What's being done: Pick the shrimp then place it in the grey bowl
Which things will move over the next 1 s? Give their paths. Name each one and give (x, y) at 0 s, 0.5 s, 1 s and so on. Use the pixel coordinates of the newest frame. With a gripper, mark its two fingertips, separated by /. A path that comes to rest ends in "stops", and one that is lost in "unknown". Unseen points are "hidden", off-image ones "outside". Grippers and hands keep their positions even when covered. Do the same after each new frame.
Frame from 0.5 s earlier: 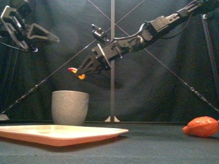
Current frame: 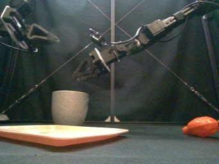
right gripper: (73, 78)/(77, 80) (88, 69)/(92, 73) (103, 59)/(106, 64)

